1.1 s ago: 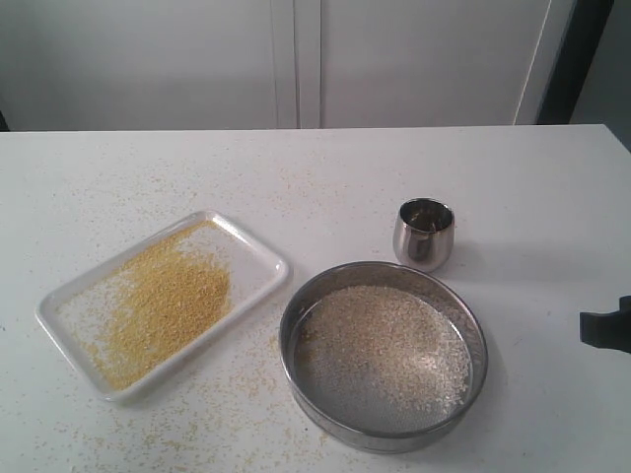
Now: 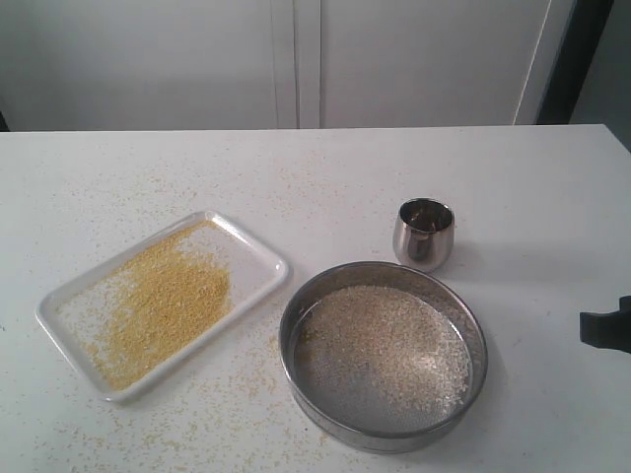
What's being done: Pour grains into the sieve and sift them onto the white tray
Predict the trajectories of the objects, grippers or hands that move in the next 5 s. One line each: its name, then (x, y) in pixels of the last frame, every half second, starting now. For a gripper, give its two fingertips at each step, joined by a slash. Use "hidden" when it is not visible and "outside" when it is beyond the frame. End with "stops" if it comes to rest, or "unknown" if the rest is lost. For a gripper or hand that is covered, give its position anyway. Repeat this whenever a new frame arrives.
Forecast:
robot's right gripper: (628, 308)/(628, 308) (628, 308)/(628, 308) (628, 308)/(628, 308) (628, 308)/(628, 308) outside outside outside outside outside outside outside

